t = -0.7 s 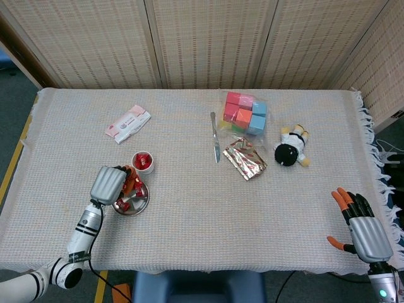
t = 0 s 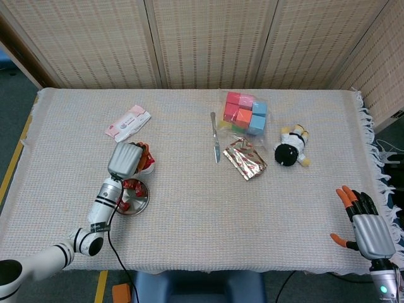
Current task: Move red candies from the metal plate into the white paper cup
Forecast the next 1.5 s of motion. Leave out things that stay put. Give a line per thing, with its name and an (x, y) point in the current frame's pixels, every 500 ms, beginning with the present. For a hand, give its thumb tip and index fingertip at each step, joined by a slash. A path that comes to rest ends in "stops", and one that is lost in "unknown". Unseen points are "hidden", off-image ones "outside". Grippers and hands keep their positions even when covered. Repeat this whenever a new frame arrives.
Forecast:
left robot hand: (146, 157)/(148, 152) (146, 160)/(148, 156) (142, 161)/(150, 141) (111, 194)/(114, 165)

